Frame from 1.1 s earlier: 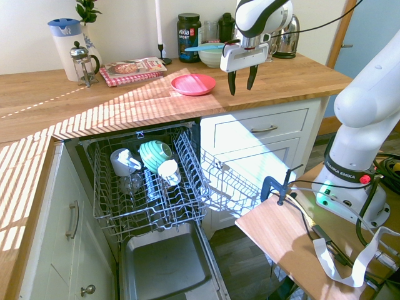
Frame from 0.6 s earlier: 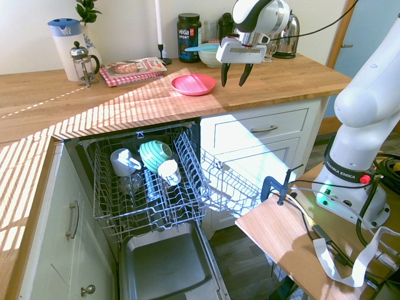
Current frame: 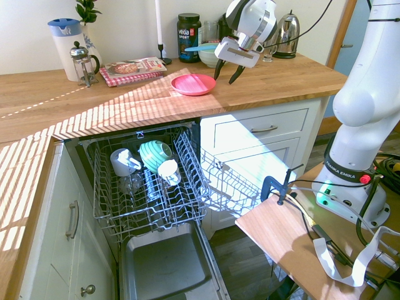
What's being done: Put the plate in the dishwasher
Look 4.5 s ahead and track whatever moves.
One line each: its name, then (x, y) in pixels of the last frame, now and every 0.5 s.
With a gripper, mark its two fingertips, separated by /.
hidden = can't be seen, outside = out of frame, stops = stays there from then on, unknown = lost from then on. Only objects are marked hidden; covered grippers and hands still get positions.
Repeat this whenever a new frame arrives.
pink plate: (193, 84) (192, 85) (189, 86) (184, 81) (166, 71) (129, 84) (129, 153) (133, 159) (133, 171) (133, 177)
robot gripper: (215, 79)/(229, 84) (206, 77)/(218, 80) (202, 84)/(210, 82) (199, 78)/(203, 76) (181, 63)/(184, 62) (140, 67)/(142, 65) (126, 134)/(128, 132) (120, 151)/(122, 149) (116, 167)/(118, 165) (116, 172)/(118, 171)

